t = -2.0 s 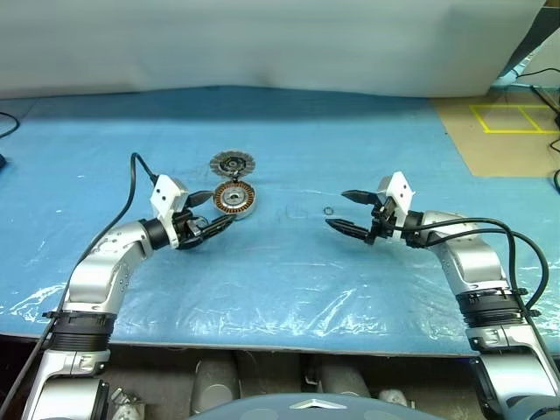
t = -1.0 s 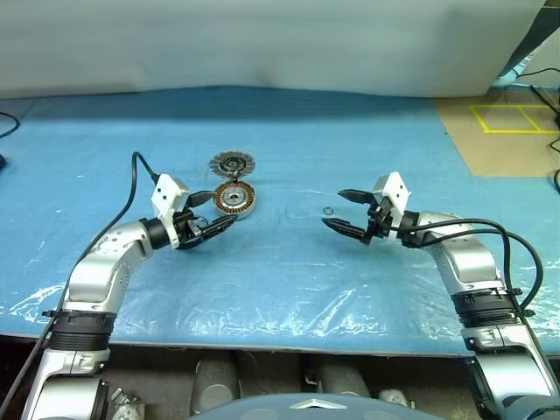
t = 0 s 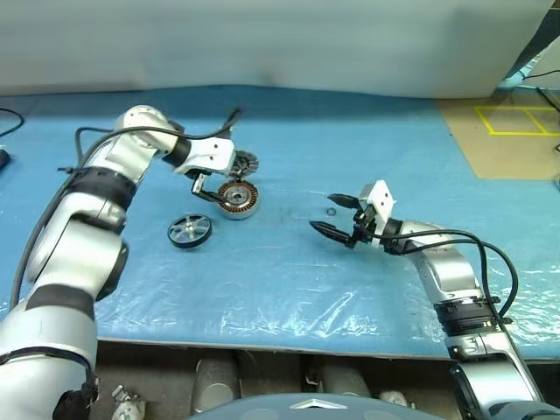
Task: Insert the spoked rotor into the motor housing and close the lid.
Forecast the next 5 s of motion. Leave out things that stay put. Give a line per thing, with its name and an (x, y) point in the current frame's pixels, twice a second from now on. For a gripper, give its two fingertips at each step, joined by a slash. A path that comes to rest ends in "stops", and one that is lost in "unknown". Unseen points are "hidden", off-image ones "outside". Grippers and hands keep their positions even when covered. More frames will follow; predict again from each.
motor housing with copper coils: (238, 199) (242, 196) (244, 196) (245, 196) (251, 198) (262, 203) (274, 208) (289, 222) (292, 239) (289, 246) (288, 250)
dark round motor lid: (236, 164) (242, 161) (244, 161) (245, 160) (250, 162) (262, 164) (273, 167) (288, 177) (291, 191) (291, 202) (293, 210)
small metal ring: (331, 212) (336, 212) (337, 212) (339, 212) (339, 213) hidden hidden (345, 214) (344, 214) (340, 212) (338, 211)
spoked rotor: (190, 231) (194, 228) (196, 227) (198, 226) (200, 225) (202, 224) (204, 223) (203, 225) (201, 226) (196, 227) (195, 228)
left gripper: (244, 174)/(230, 203) (248, 179)/(227, 207) (247, 184)/(225, 211) (245, 190)/(223, 216) (250, 195)/(230, 219) (263, 201)/(247, 222) (277, 207)/(264, 224) (289, 221)/(275, 238) (291, 237)/(277, 256) (296, 234)/(268, 262) (290, 232)/(266, 270)
right gripper: (326, 196)/(309, 222) (330, 200)/(309, 223) (332, 199)/(313, 222) (335, 197)/(317, 222) (339, 194)/(321, 219) (348, 189)/(328, 214) (357, 185)/(335, 209) (374, 182)/(349, 205) (378, 182)/(352, 205) (372, 181)/(348, 203) (366, 185)/(343, 206)

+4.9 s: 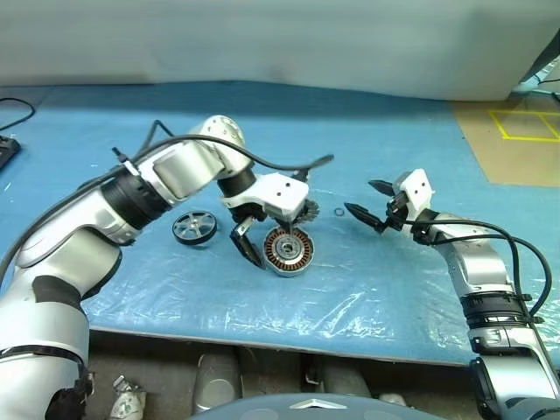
dark round motor lid: (294, 210) (290, 209) (284, 209) stops
small metal ring: (339, 212) (336, 210) (331, 209) (328, 209) (331, 211) (332, 230) (305, 243) (282, 246) stops
left gripper: (292, 233)/(264, 269) (281, 231)/(274, 274) (269, 232)/(280, 270) (257, 241)/(270, 279) (252, 243)/(265, 282) (252, 245)/(264, 285) (250, 253)/(261, 294) (247, 257)/(259, 298) (246, 255)/(260, 294) (249, 251)/(263, 290) (249, 250)/(263, 288)
right gripper: (367, 182)/(344, 203) (360, 197)/(337, 217) (350, 202)/(327, 222) (340, 197)/(320, 215) (332, 206)/(326, 213) (330, 227)/(329, 232) (304, 240)/(303, 246) (280, 244)/(280, 250) (273, 241)/(273, 248) (273, 242)/(274, 249) (275, 235)/(272, 258)

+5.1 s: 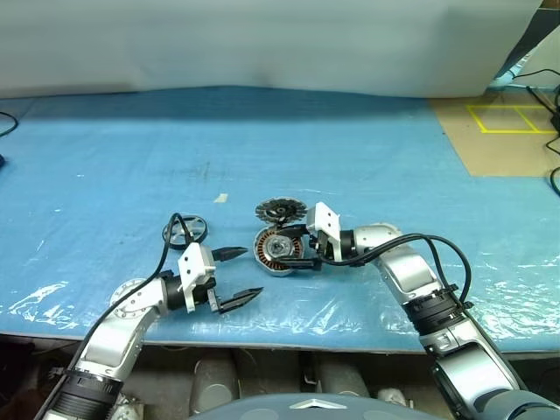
dark round motor lid: (281, 210) (281, 210) (281, 210) (281, 210) (281, 210) (281, 210) (281, 210) (282, 210) (286, 210) (292, 210) (292, 210)
left gripper: (249, 250)/(263, 288) (244, 256)/(259, 293) (242, 257)/(257, 295) (242, 257)/(257, 295) (242, 257)/(257, 295) (237, 252)/(254, 288) (230, 235)/(249, 267) (205, 201)/(215, 238) (182, 189)/(171, 229) (192, 198)/(168, 228) (197, 202)/(175, 232)
right gripper: (276, 233)/(271, 260) (269, 239)/(269, 248) (267, 245)/(268, 250) (270, 243)/(270, 249) (273, 243)/(274, 249) (270, 238)/(271, 243) (272, 240)/(272, 245) (287, 231)/(287, 236) (303, 227)/(303, 231) (308, 227)/(308, 231) (306, 223)/(306, 228)

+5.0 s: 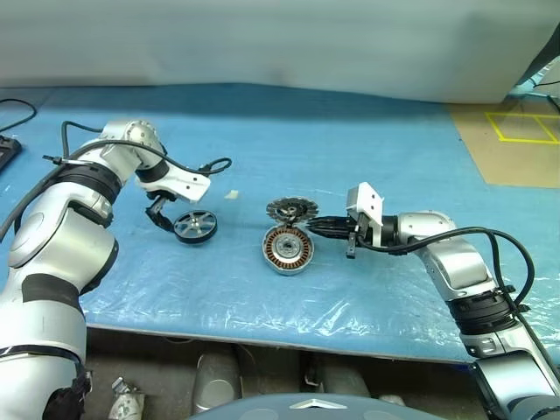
spoked rotor: (195, 228) (197, 227) (198, 226) (196, 226) (196, 226) (195, 227) (195, 228) (196, 229) (214, 228) (225, 237) (228, 238)
left gripper: (197, 202)/(175, 232) (199, 210)/(178, 237) (201, 208)/(185, 228) (202, 209)/(186, 229) (201, 211)/(185, 230) (200, 213)/(183, 232) (198, 216)/(182, 232) (196, 220)/(185, 233) (211, 221)/(203, 234) (220, 228)/(215, 245) (224, 230)/(219, 247)
right gripper: (306, 223)/(306, 228) (305, 222)/(305, 228) (307, 221)/(307, 226) (308, 221)/(308, 226) (308, 222)/(308, 227) (309, 222)/(309, 228) (308, 223)/(308, 228) (307, 223)/(307, 228) (309, 218)/(309, 223) (320, 228)/(319, 233) (316, 234)/(315, 240)

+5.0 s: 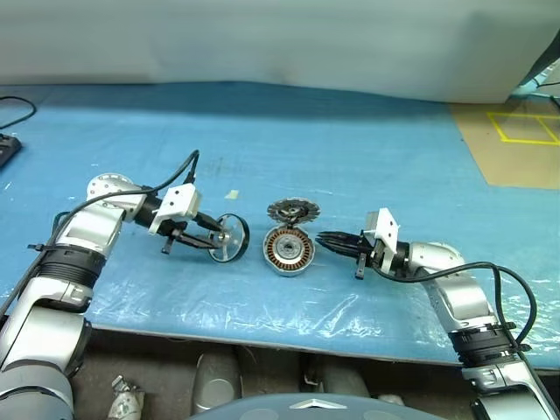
spoked rotor: (228, 238) (261, 234) (265, 243) (264, 248) (264, 248) (264, 248) (264, 248) (264, 247) (264, 242) stops
left gripper: (224, 230)/(219, 247) (256, 228)/(250, 243) (268, 229)/(262, 244) (272, 228)/(266, 243) (255, 221)/(249, 239) (261, 220)/(255, 259) (260, 234)/(255, 270) (257, 235)/(253, 271) (260, 231)/(257, 265) (252, 228)/(251, 261) (257, 228)/(257, 261)
right gripper: (316, 234)/(315, 240) (310, 234)/(310, 241) (309, 238)/(309, 244) (306, 240)/(306, 245) stops

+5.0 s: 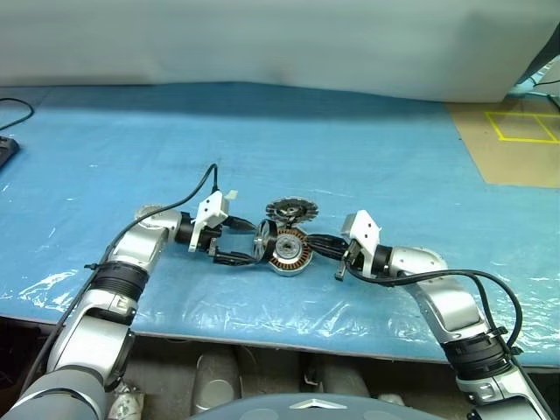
spoked rotor: (265, 241) (266, 241) (258, 242) (256, 243) (251, 243) (253, 237) (260, 233) (266, 231) (270, 232) (275, 235) (294, 245)
left gripper: (257, 228)/(257, 261) (258, 234)/(257, 255) (258, 237)/(259, 259) (255, 239)/(253, 256) (249, 239)/(245, 253) (252, 232)/(246, 246) (258, 227)/(251, 241) (264, 224)/(257, 239) (268, 224)/(260, 240) (272, 227)/(264, 242) (280, 220)/(263, 249)
right gripper: (304, 237)/(304, 242) (303, 239)/(303, 244) (303, 236)/(303, 241) (303, 237)/(303, 242) (301, 237)/(301, 242) (299, 236)/(299, 242) (305, 240)/(305, 246) (313, 245)/(312, 250) (314, 247)/(313, 253) stops

